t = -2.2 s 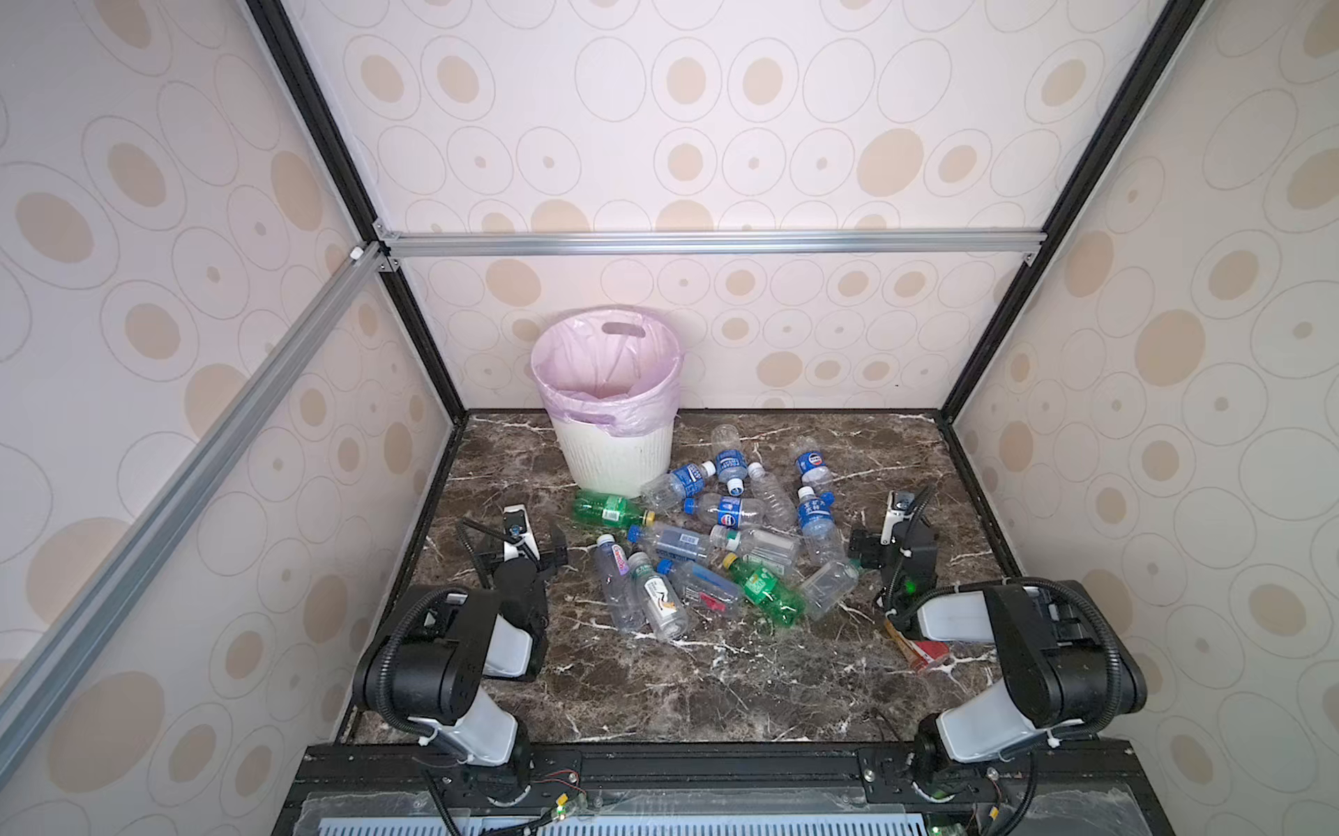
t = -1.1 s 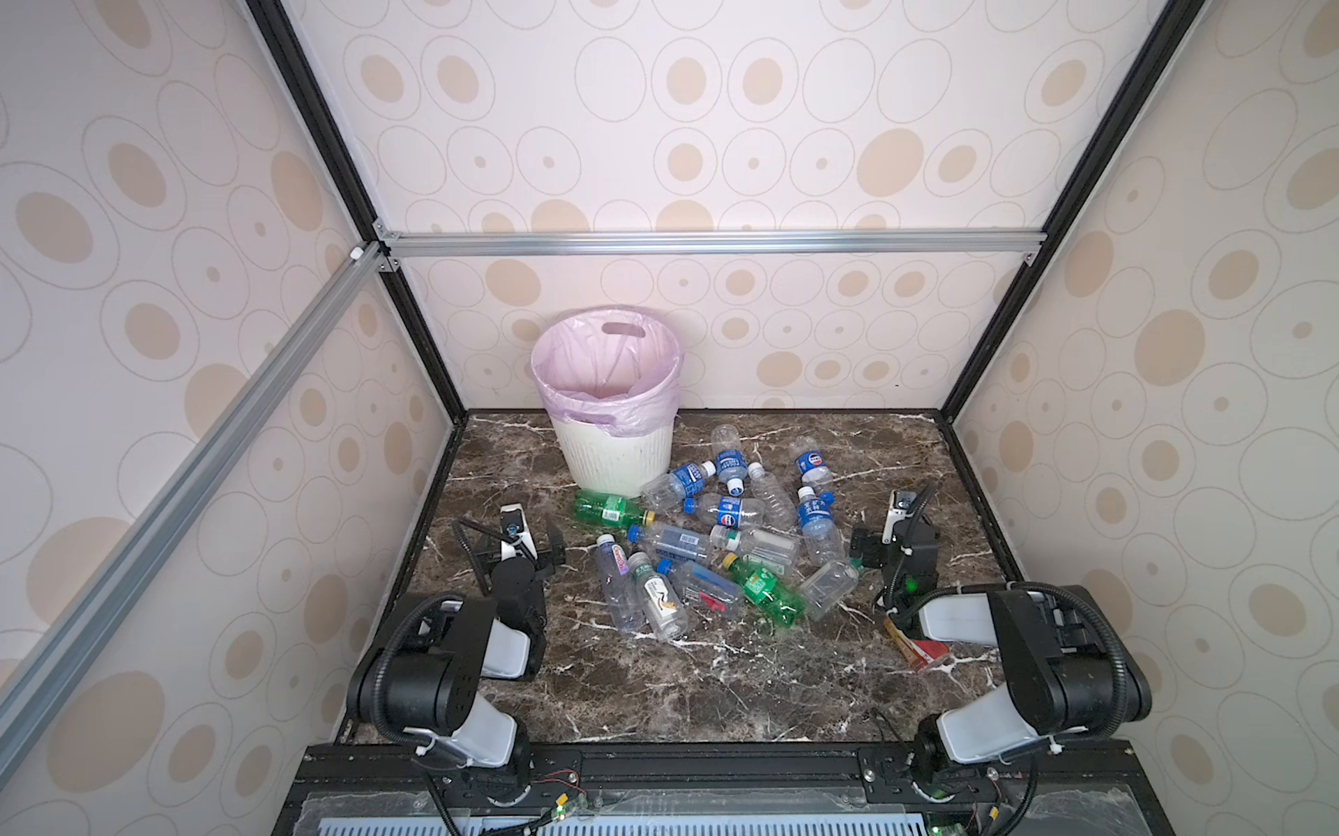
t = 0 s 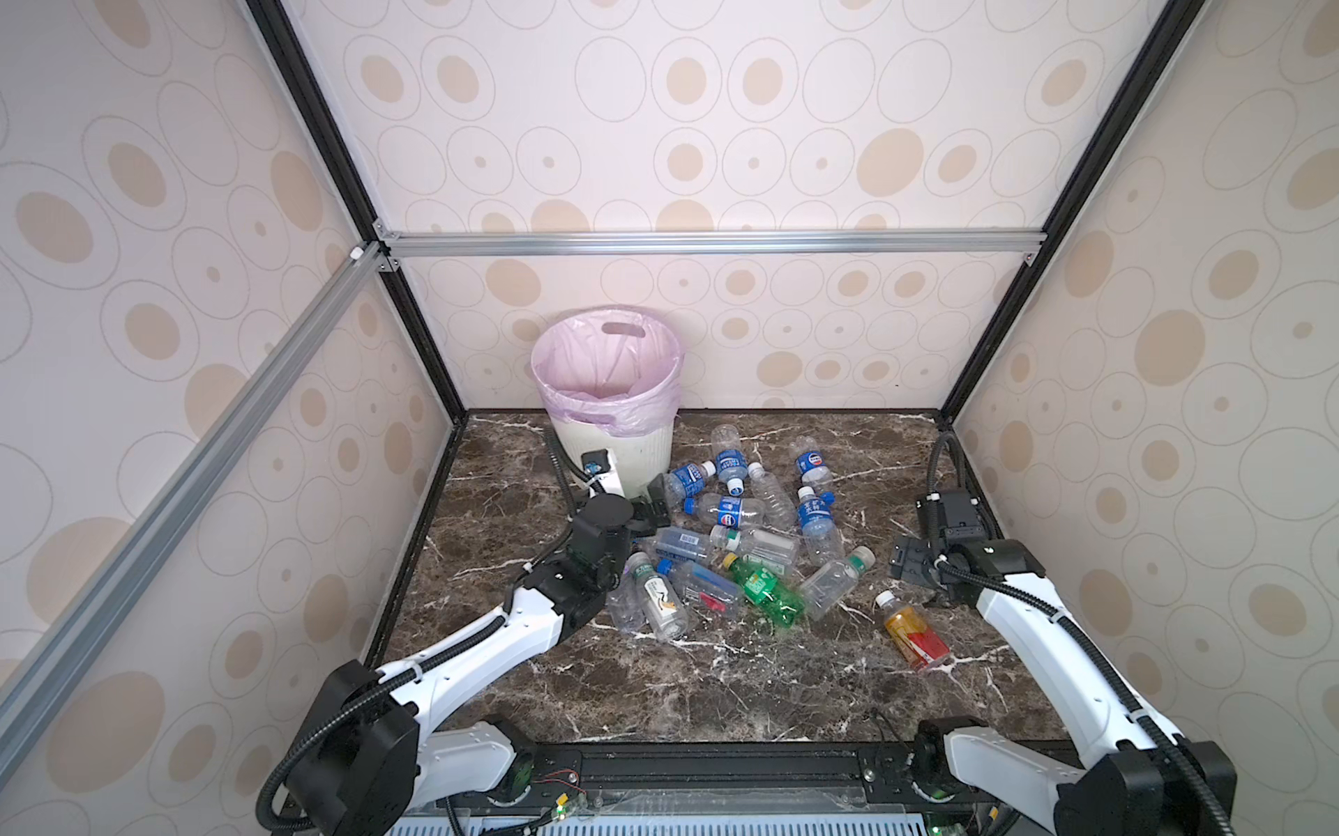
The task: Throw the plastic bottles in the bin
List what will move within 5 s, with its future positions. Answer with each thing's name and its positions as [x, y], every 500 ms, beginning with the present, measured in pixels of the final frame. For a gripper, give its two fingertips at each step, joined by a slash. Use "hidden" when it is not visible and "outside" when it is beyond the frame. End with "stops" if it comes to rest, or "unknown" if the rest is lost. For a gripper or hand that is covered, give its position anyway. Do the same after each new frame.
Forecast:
robot's left gripper: [602, 484]/[658, 476] [668, 504]/[722, 503] [677, 509]/[729, 510] [678, 509]/[730, 511] [678, 510]/[730, 511] [679, 511]/[730, 513] [683, 520]/[734, 522] stops
robot's right gripper: [906, 557]/[967, 577] [882, 588]/[938, 607] [877, 604]/[931, 623] [878, 601]/[929, 614] [864, 594]/[911, 595] [860, 586]/[906, 579] [868, 587]/[915, 571] [864, 601]/[906, 581] [868, 608]/[903, 591] [870, 611]/[897, 596] [876, 605]/[892, 596]

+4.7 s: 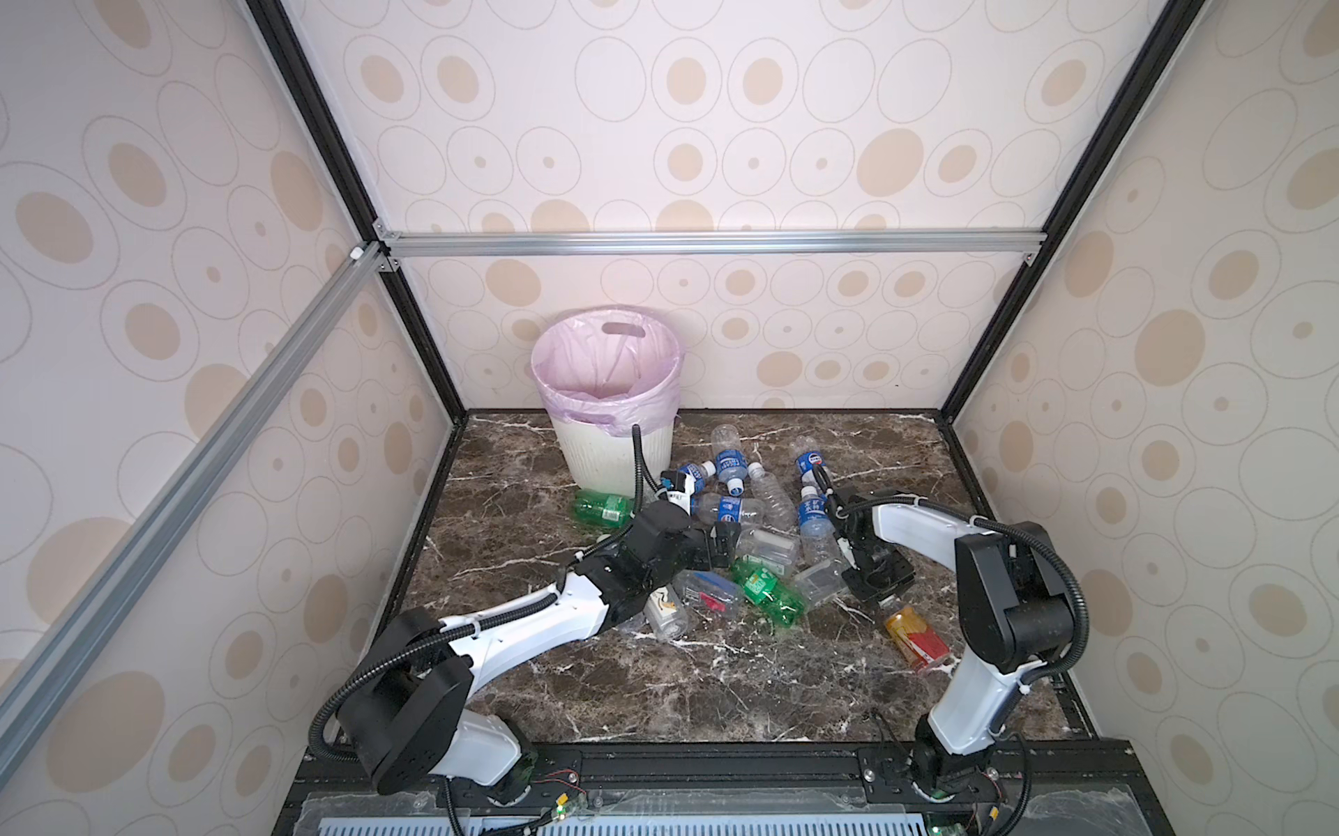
orange drink bottle with red label: [912, 633] [912, 632] [910, 627] [904, 608] [885, 535] [797, 479] [781, 473] [765, 468] [751, 464] [741, 462] [697, 447]
robot's left gripper: [688, 525]/[739, 527] [688, 526]/[739, 528] [688, 525]/[739, 527] [688, 518]/[740, 519] [692, 508]/[744, 510] [711, 491]/[761, 503] [727, 476]/[776, 494] [730, 460]/[777, 474] [740, 461]/[770, 471] [726, 462]/[756, 470] [684, 450]/[715, 455]
robot's right gripper: [873, 609]/[895, 596] [876, 603]/[890, 595] [875, 598]/[888, 591] [872, 572]/[886, 567] [862, 493]/[878, 489] [790, 431]/[805, 430] [750, 405]/[764, 407] [744, 411]/[758, 413] [746, 412]/[758, 413] [745, 406]/[777, 410] [738, 402]/[784, 403]

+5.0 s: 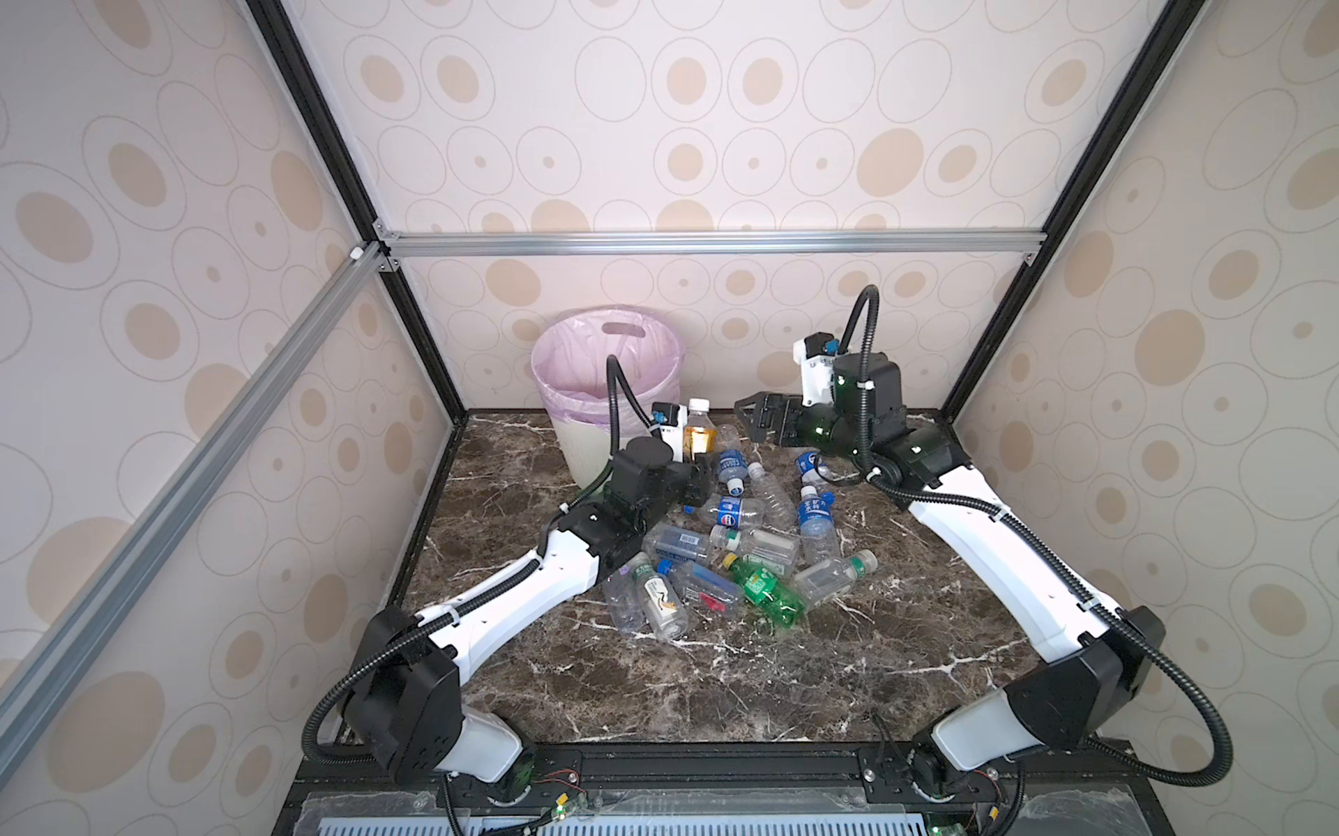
orange drink bottle with red label: [697, 447] [640, 349] [592, 286] [609, 378] hidden hidden hidden hidden hidden hidden hidden
robot's left gripper: [684, 450]/[715, 454] [626, 354]/[663, 356] [569, 291]/[614, 292] [573, 318]/[631, 315] [568, 312]/[628, 306] [582, 353]/[643, 349] [599, 437]/[654, 430] [586, 545]/[636, 530] [587, 585]/[631, 566] [595, 594]/[629, 580] [598, 591]/[622, 580]
robot's right gripper: [738, 402]/[784, 403] [714, 397]/[762, 382] [692, 389]/[741, 365] [686, 396]/[735, 374] [690, 395]/[740, 375] [706, 402]/[759, 387] [728, 459]/[781, 446] [705, 514]/[754, 498] [674, 552]/[720, 528] stops

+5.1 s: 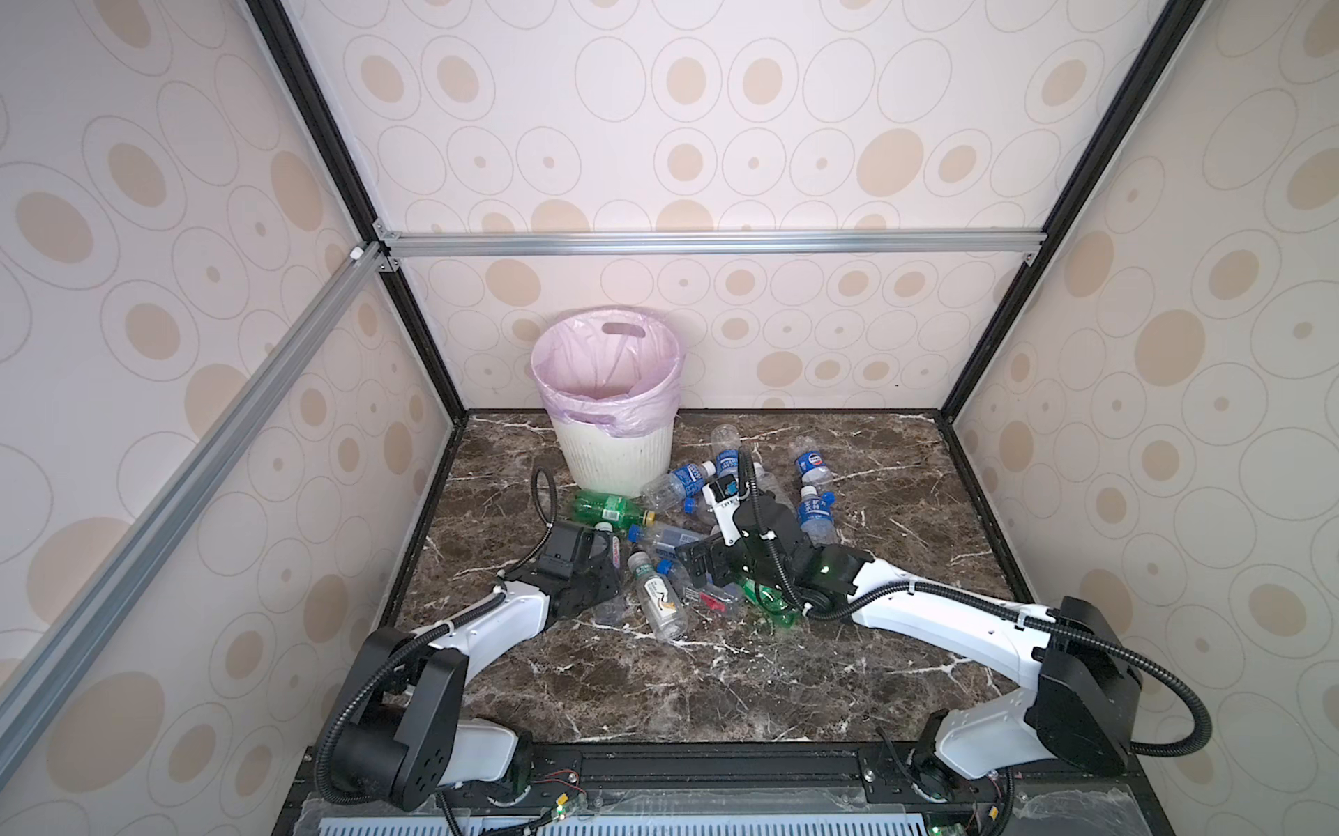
clear bottle with pink label: [607, 575] [596, 529] [578, 437] [532, 271] [556, 226] hidden hidden hidden hidden hidden hidden
robot's left gripper: [596, 588]/[620, 578] [587, 543]/[611, 535] [571, 455]/[597, 449] [528, 291]/[563, 286] [563, 271]/[612, 262] [577, 328]/[632, 315] [573, 326]/[629, 312] [604, 340]/[662, 331] [625, 416]/[680, 411] [642, 480]/[689, 472] [699, 515]/[749, 512]
robot's right gripper: [675, 548]/[721, 526] [669, 540]/[715, 518] [649, 495]/[695, 468] [644, 446]/[694, 416] [657, 440]/[708, 415] [672, 446]/[722, 424] [682, 445]/[732, 427] [705, 452]/[755, 439] [737, 472]/[790, 463] [792, 521]/[849, 532] [828, 540]/[875, 569]

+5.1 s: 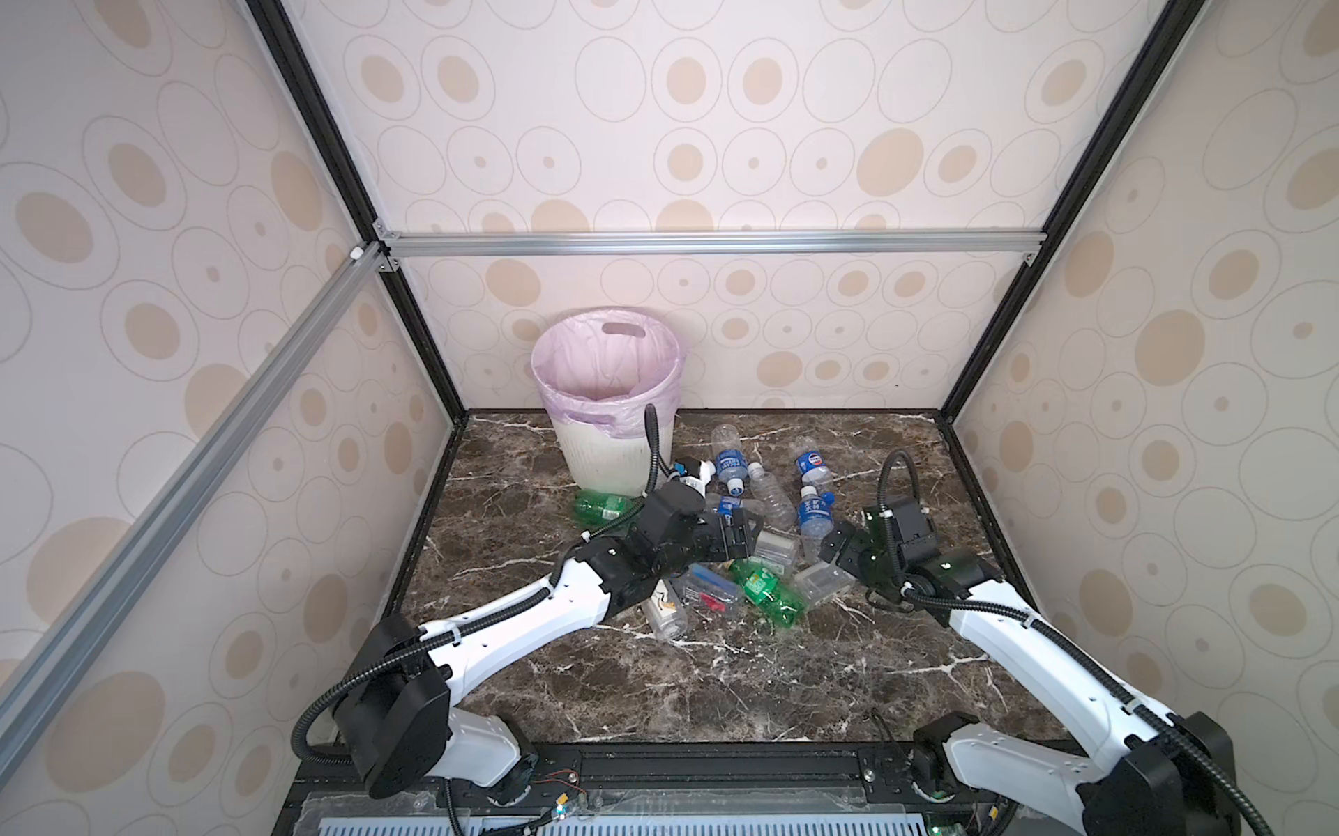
clear square bottle with green neck: [833, 577] [830, 579] [826, 581] [828, 582] [827, 584] [825, 585] [825, 586] [828, 592] [835, 596] [833, 583] [807, 551]
robot's left gripper: [708, 522]/[758, 519] [716, 531]/[768, 527] [710, 539]/[758, 535] [716, 538]/[763, 535] [714, 543]/[761, 540] [712, 547]/[758, 543] [710, 548]/[756, 545] [709, 550]/[755, 546] [709, 551]/[755, 547] [705, 548]/[751, 542] [695, 512]/[739, 503]
robot's right gripper: [825, 540]/[870, 569] [807, 552]/[848, 580] [811, 567]/[850, 597] [811, 568]/[845, 593] [816, 574]/[853, 599] [802, 574]/[839, 598] [801, 574]/[842, 601] [808, 581]/[846, 604] [814, 595]/[854, 614] [817, 602]/[846, 614] [790, 562]/[818, 567]

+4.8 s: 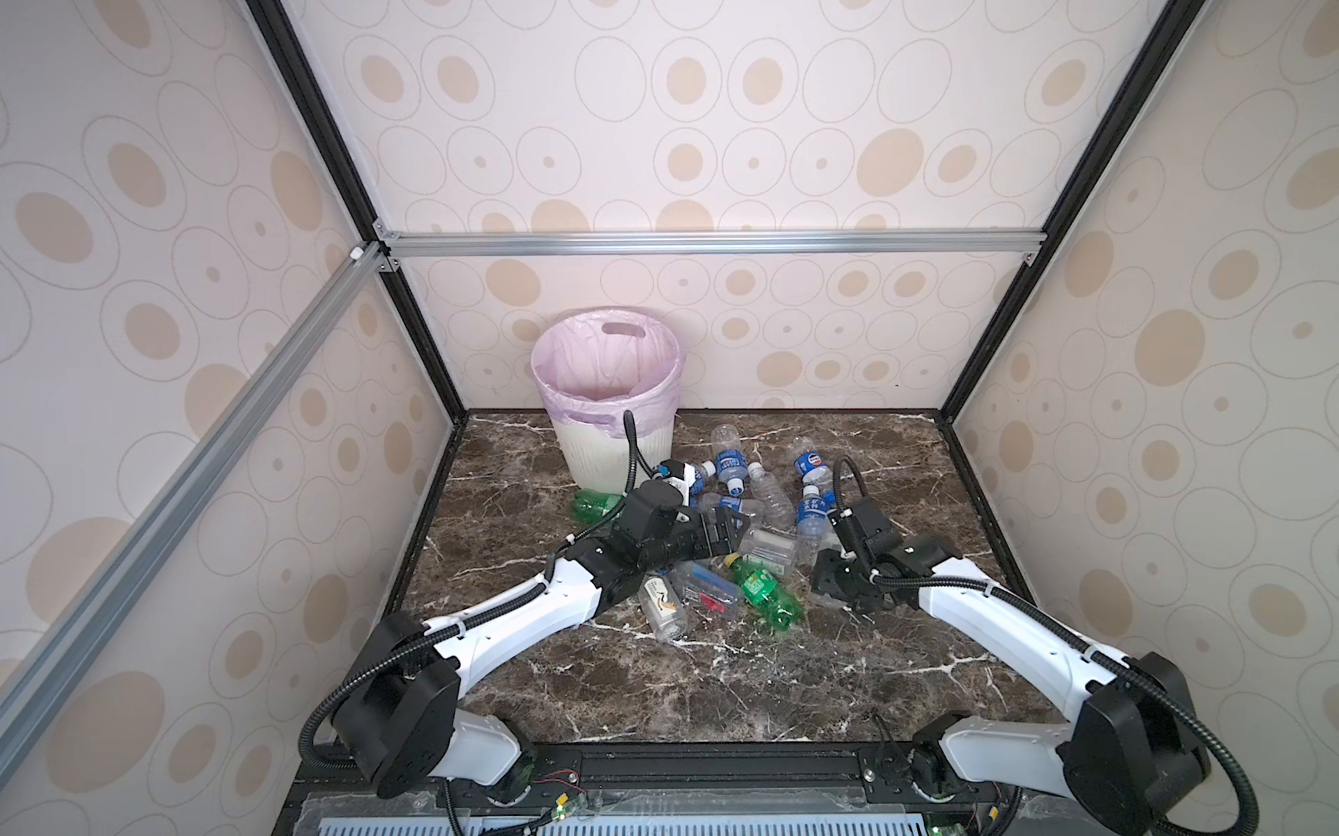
clear square bottle with green neck: [831, 571] [772, 520] [734, 508] [718, 487] [702, 466] [669, 402] [603, 308] hidden hidden hidden hidden
robot's left gripper: [700, 527]/[746, 520] [695, 486]/[736, 475] [698, 478]/[729, 463] [709, 465]/[726, 456] [692, 449]/[709, 440] [643, 356]/[663, 347] [562, 229]/[592, 221] [567, 314]/[619, 297] [560, 308]/[617, 292] [617, 393]/[669, 386] [654, 473]/[702, 469]
robot's right gripper: [811, 578]/[839, 587] [751, 541]/[776, 538] [717, 535]/[740, 526] [708, 536]/[734, 524] [705, 532]/[745, 513] [703, 468]/[750, 451] [679, 416]/[728, 401] [681, 447]/[729, 434] [689, 463]/[736, 451] [721, 513]/[769, 502] [747, 584]/[796, 575]

